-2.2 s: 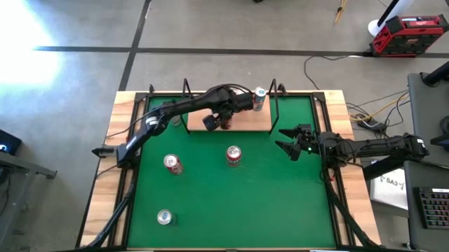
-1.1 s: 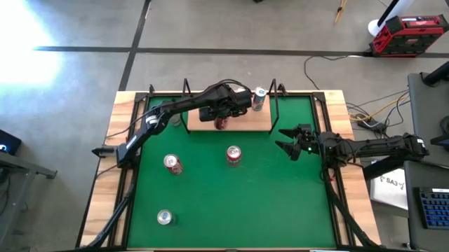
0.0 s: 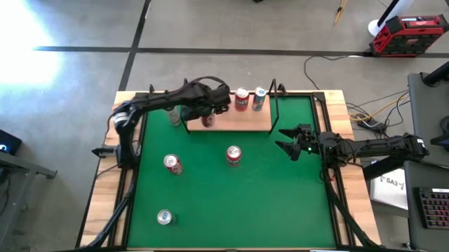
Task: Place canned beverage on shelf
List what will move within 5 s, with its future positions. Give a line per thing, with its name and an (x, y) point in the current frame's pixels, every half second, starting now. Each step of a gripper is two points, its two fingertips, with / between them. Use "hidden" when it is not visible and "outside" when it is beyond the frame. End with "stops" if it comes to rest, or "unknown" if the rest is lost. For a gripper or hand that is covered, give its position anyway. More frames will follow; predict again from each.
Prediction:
dark red soda can: (208, 117) (204, 109) (203, 102) stops
robot's left gripper: (203, 114)/(216, 111) (200, 107)/(213, 104) (199, 99)/(211, 96) (199, 96)/(211, 93) (200, 97)/(212, 94) (197, 100)/(212, 96) (193, 104)/(210, 99) (171, 117)/(188, 109) (158, 121)/(174, 111) (159, 111)/(174, 102) (163, 114)/(178, 104)

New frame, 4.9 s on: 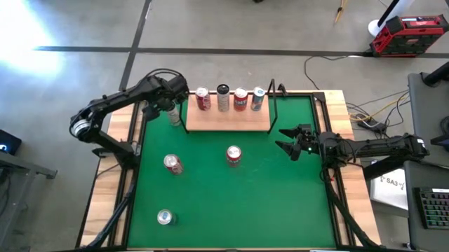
tall silver can with black lid: (172, 113) (172, 114) (170, 122) (180, 133) (198, 141) (211, 135) (222, 125) (224, 119) (223, 115) stops
robot's left gripper: (162, 113)/(178, 104) (166, 113)/(179, 105) (164, 118)/(173, 113) (169, 136)/(179, 131) (191, 141)/(202, 137) (210, 135)/(221, 133) (219, 123)/(231, 122) (218, 111)/(230, 110) stops

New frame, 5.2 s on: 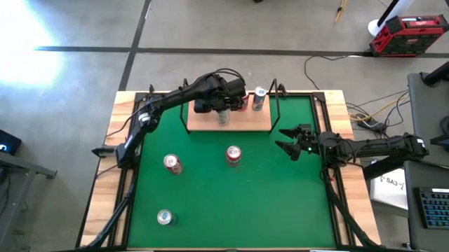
dark red soda can: (173, 165) (173, 165) (173, 165) (173, 165) (173, 165) (173, 165) (180, 155) (187, 143) (196, 130) (203, 121) (204, 117)
robot's left gripper: (212, 110)/(230, 109) (210, 120)/(229, 119) (188, 156)/(207, 150) (172, 178)/(184, 161) (165, 173)/(174, 155) (167, 170)/(178, 154) (170, 168)/(180, 157) (175, 161)/(186, 152) (191, 129)/(204, 125) (199, 117)/(212, 114) (199, 115)/(212, 112)

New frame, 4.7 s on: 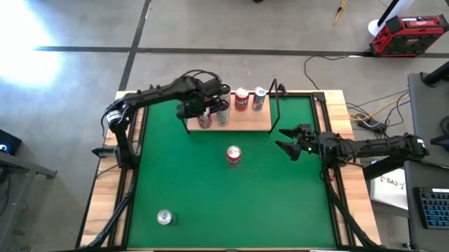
bright red soda can: (234, 156) (234, 156) (234, 156) (234, 156) (234, 156) (234, 156) (234, 156) (233, 156) (233, 156) (235, 155) (242, 147)
robot's left gripper: (199, 116)/(212, 113) (199, 115)/(212, 112) (199, 114)/(211, 112) (197, 114)/(212, 110) (194, 115)/(212, 111) (193, 153)/(213, 146) (199, 165)/(220, 160) (225, 156)/(245, 156) (224, 154)/(243, 154) (228, 155)/(241, 155) (234, 143)/(247, 144)

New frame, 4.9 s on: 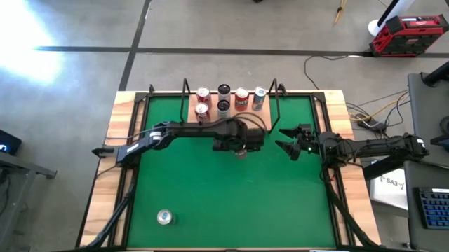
robot's left gripper: (234, 147)/(247, 147) (236, 137)/(249, 139) (231, 139)/(244, 141) (230, 140)/(247, 141) (219, 154)/(238, 154) (193, 186)/(212, 177) (159, 217)/(176, 200) (153, 226)/(169, 209) (159, 223)/(173, 209) (168, 213)/(178, 206) (191, 177)/(201, 174)

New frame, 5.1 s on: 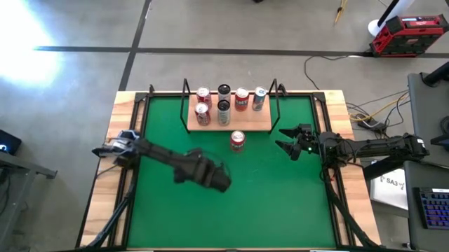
robot's left gripper: (196, 171)/(207, 169) (217, 156)/(227, 157) (226, 150)/(237, 153) (222, 149)/(232, 152) (220, 149)/(231, 152) (220, 151)/(232, 154) (219, 150)/(236, 154) (193, 137)/(211, 139) (162, 135)/(178, 134) (169, 123)/(184, 126) (171, 117)/(180, 121)

